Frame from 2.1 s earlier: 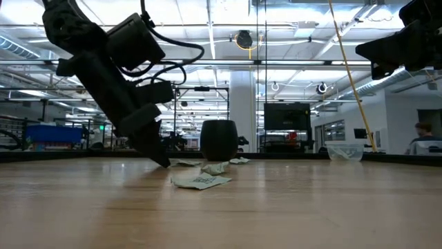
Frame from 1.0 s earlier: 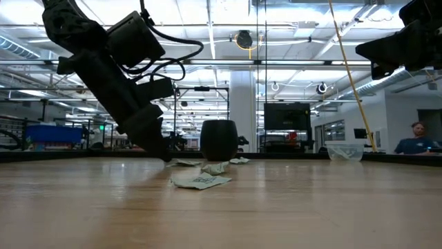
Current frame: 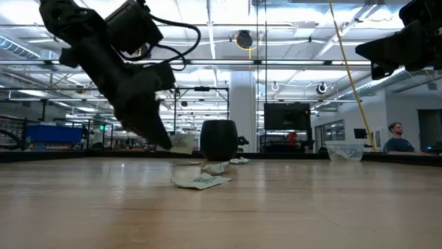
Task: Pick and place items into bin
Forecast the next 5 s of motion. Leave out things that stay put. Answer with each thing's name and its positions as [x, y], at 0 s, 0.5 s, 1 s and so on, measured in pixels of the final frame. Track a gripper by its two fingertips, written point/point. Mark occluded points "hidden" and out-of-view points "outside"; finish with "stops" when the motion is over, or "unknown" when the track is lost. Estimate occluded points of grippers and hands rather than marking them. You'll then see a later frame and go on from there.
printed paper scrap: [175, 143] [69, 71] hidden hidden hidden hidden hidden hidden hidden hidden hidden
paper scrap with bold print: [201, 181] [201, 181] [201, 181] [201, 181] [201, 181] [201, 181] [201, 181] [201, 181] [205, 182] [210, 182] [209, 180]
robot's left gripper: [170, 145]/[171, 144] [44, 59]/[44, 59] outside outside outside [38, 55]/[34, 30] [174, 99]/[177, 88] [210, 146]/[213, 142] [190, 139]/[186, 132] [200, 182]/[199, 180] [195, 182]/[193, 185]

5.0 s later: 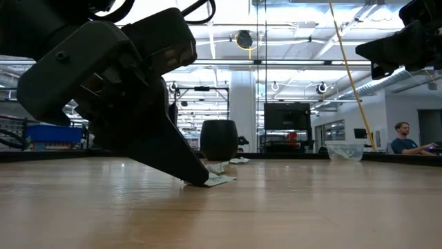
robot's left gripper: [195, 182]/[193, 185] [191, 186]/[191, 187] [188, 164]/[188, 164] [13, 34]/[12, 33] outside outside [5, 58]/[0, 47] [158, 76]/[160, 73] [218, 119]/[222, 117] [219, 134]/[232, 131] [211, 153]/[226, 147]

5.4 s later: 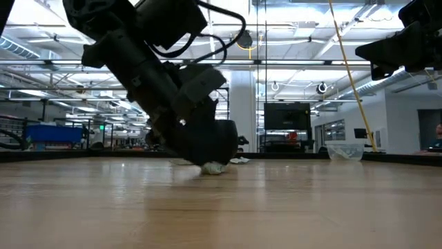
crumpled paper scrap: [215, 168] [215, 167] [215, 167] [215, 170] [215, 175] [214, 178] [213, 179] [213, 179] [192, 168] [140, 139] [87, 111]
robot's left gripper: [214, 162]/[229, 156] [218, 166]/[230, 161] [220, 165]/[226, 163] [230, 161]/[236, 157] [228, 163]/[232, 156] [197, 104]/[197, 91] [217, 118]/[223, 104] [209, 143]/[221, 122] [210, 173]/[221, 161] [209, 172]/[212, 169] [184, 122]/[184, 121]

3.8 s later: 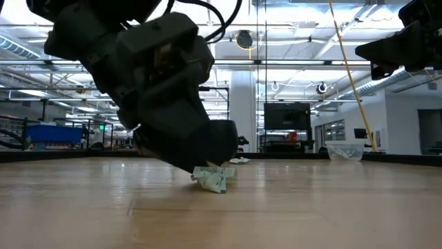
crumpled paper scrap: [213, 179] [161, 151] [108, 122] [55, 93] hidden hidden hidden hidden hidden hidden hidden
robot's left gripper: [210, 169]/[222, 152] [207, 173]/[213, 169] [202, 158]/[203, 157] [84, 87]/[83, 85] outside outside outside outside outside [220, 25]/[223, 19] [202, 66]/[203, 61]
robot's right gripper: [356, 53]/[356, 53] [356, 53]/[356, 53] [356, 53]/[356, 53] [356, 53]/[356, 53] [356, 53]/[356, 53] [356, 53]/[356, 53] [356, 53]/[356, 53] [356, 53]/[356, 53] [356, 52]/[356, 52] [353, 37]/[353, 37] [332, 94]/[332, 96]

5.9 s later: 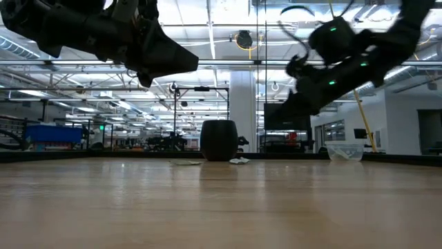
small white paper scrap: [240, 160] [238, 160] [235, 160] [247, 150] [278, 126] [313, 112] [330, 130] [335, 140] [340, 150] [343, 156] [343, 156]
robot's left gripper: [196, 63]/[197, 57] [193, 60]/[193, 54] [193, 61]/[193, 55] [192, 66]/[192, 60] [191, 67]/[191, 61] [192, 69]/[192, 63] [192, 69]/[192, 63] [192, 69]/[192, 63] [192, 69]/[192, 63] [189, 76]/[190, 70] [189, 77]/[190, 71]
robot's right gripper: [270, 120]/[272, 121] [246, 157]/[249, 156] [248, 168]/[250, 168] [248, 160]/[248, 160] [288, 123]/[288, 123] [320, 109]/[320, 109] [335, 130]/[335, 130] [329, 133]/[335, 132] [297, 106]/[297, 106] [325, 81]/[325, 81] [347, 71]/[347, 71]

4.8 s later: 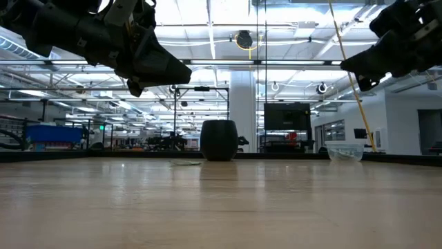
flat paper scrap: [186, 163] [186, 163] [186, 163] [186, 163] [186, 163] [186, 163] [186, 163] [194, 162] [196, 161] [188, 135] hidden
robot's left gripper: [189, 76]/[190, 71] [189, 77]/[190, 71] [177, 113]/[180, 108] [175, 128]/[182, 126] [184, 156]/[190, 161] [173, 154]/[180, 159] [173, 157]/[181, 161] [177, 169]/[185, 173] [185, 172]/[185, 172] [174, 117]/[174, 117] outside
robot's right gripper: [341, 67]/[341, 67] [350, 84]/[350, 84] [345, 74]/[345, 74] [343, 58]/[343, 58] [343, 61]/[343, 61] stops

